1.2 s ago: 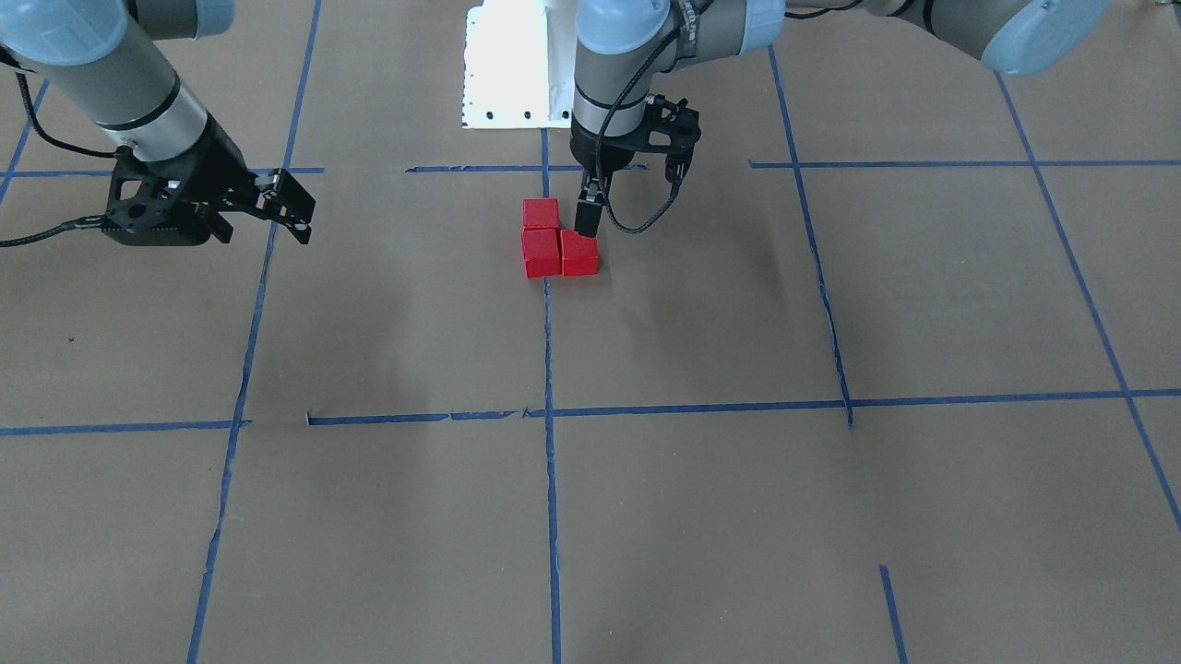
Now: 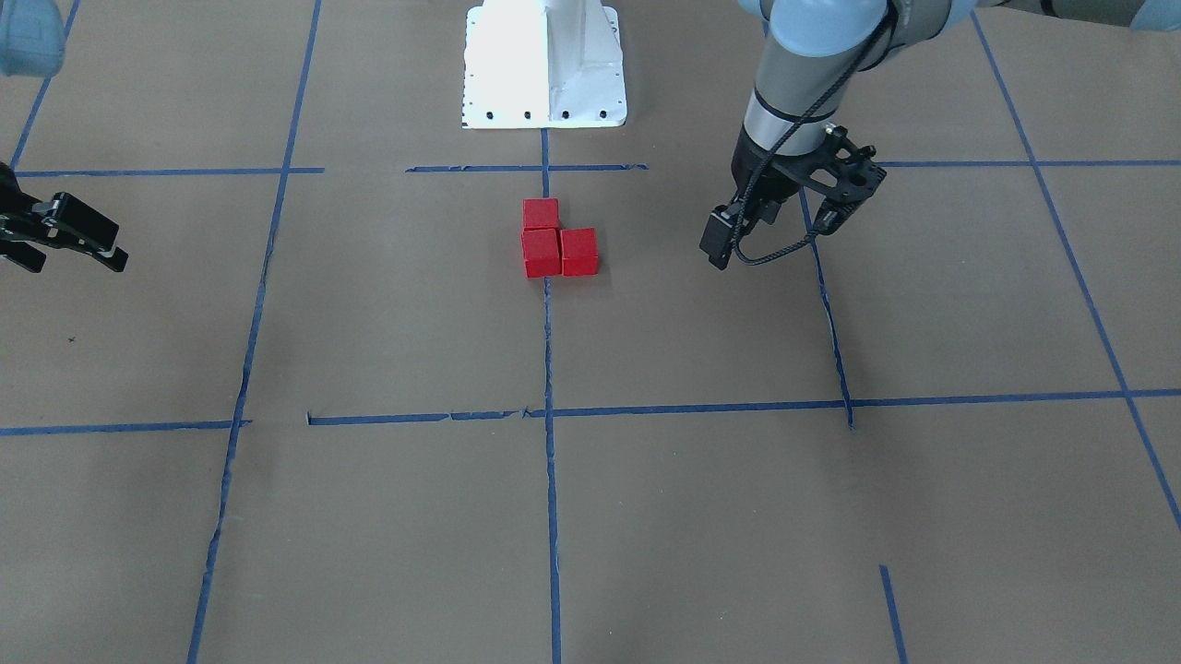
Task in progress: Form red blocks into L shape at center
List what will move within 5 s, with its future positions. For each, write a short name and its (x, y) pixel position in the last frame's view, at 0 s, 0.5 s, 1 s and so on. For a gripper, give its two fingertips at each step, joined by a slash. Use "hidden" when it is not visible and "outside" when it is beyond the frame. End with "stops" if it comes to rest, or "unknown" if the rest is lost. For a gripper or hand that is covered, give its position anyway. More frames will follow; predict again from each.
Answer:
robot's left gripper: (761, 223)/(718, 265) (857, 239)/(802, 273) (961, 251)/(898, 276) (1104, 264)/(1031, 282) outside/(1161, 275) outside outside outside outside outside outside
robot's right gripper: (122, 261)/(46, 262) (51, 258)/outside outside outside outside outside outside outside outside outside outside

